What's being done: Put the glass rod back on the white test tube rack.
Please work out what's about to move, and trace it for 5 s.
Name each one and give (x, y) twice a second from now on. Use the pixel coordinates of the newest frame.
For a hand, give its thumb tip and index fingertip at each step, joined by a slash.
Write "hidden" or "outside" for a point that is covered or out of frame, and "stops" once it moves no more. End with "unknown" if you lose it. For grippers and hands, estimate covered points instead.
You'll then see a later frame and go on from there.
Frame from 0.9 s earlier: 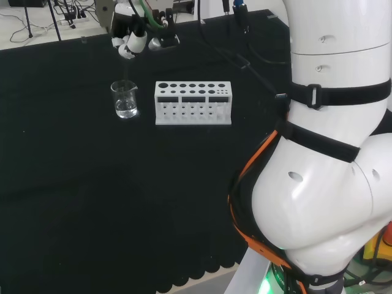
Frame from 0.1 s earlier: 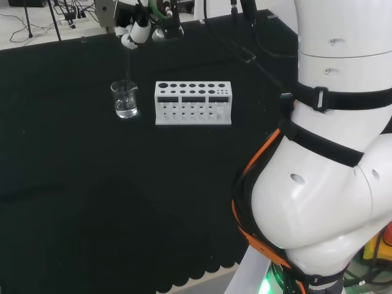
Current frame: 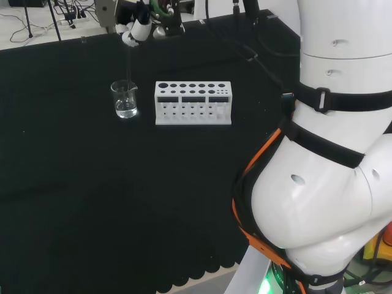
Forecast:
clear glass rod: (129, 66) (132, 52) (143, 39) (159, 34) (184, 28) (204, 26) (217, 27) (221, 32) (222, 40) (218, 44) (216, 51)
five-fingered robot hand: (129, 40)/(121, 29) (133, 24)/(126, 13) (144, 9)/(139, 0) (159, 2)/(154, 0) (186, 0)/(181, 0) (207, 0)/(202, 0) (221, 0)/(216, 0) (226, 4)/(221, 0) (226, 12)/(221, 0) (222, 15)/(217, 3) (220, 21)/(215, 8)

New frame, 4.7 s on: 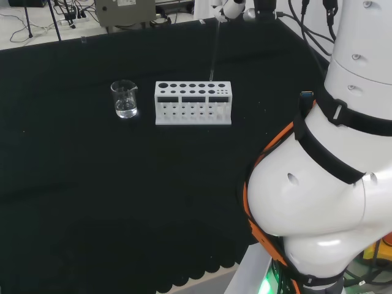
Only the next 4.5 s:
clear glass rod: (216, 46) (216, 54) (215, 61) (215, 68) (215, 71) (215, 73) stops
five-fingered robot hand: (221, 16)/(216, 4) (220, 24)/(215, 12) (219, 31)/(214, 20) (218, 38)/(214, 26) (218, 43)/(213, 31) (218, 45)/(214, 34) (220, 46)/(213, 33) (222, 47)/(212, 31) (224, 44)/(214, 28) (226, 39)/(216, 23)

